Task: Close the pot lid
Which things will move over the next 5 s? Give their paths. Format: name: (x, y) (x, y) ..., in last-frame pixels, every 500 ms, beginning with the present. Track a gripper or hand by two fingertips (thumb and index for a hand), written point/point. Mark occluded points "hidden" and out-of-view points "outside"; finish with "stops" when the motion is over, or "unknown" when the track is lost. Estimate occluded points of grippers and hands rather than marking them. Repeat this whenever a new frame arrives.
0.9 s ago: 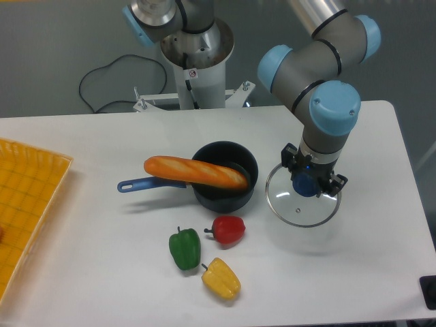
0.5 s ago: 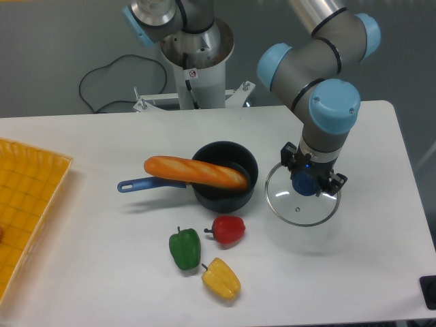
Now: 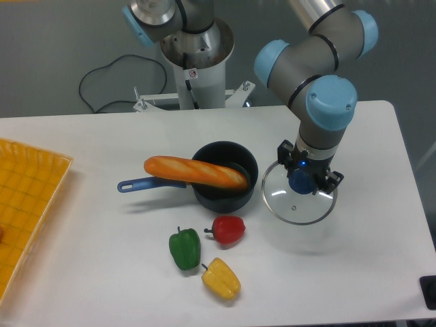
glass pot lid with blue knob: (300, 191) (272, 187) (247, 178) (227, 171) (220, 165) (219, 163) (220, 164) (221, 165) stops
gripper: (309, 187)/(296, 179) (281, 182)/(270, 173) (251, 179)/(240, 170) (234, 167)/(224, 157) (229, 162)/(218, 153) (228, 160)/(218, 151) (228, 161)/(217, 151) (230, 163)/(219, 153) stops

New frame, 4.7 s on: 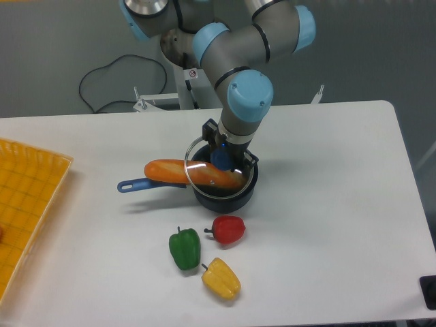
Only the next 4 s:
green bell pepper: (185, 249) (185, 249) (185, 249) (185, 249) (185, 249) (185, 249) (185, 249) (186, 248) (210, 259)
yellow bell pepper: (221, 279) (221, 279) (221, 279) (221, 279) (221, 279) (221, 279) (221, 279) (221, 279) (244, 295)
human hand on the left: outside outside outside outside outside outside (174, 290)/(164, 270) (201, 249)/(191, 224) (174, 219)/(170, 201)
human hand on the right: outside outside outside outside outside outside outside (211, 251)/(235, 233) (204, 260)/(233, 237)
gripper: (230, 165)/(217, 154) (232, 166)/(217, 153) (234, 169)/(215, 152) (235, 169)/(215, 152) (236, 169)/(214, 150) (251, 162)/(221, 139) (297, 138)/(261, 121) (358, 133)/(320, 117) (385, 155)/(353, 133)

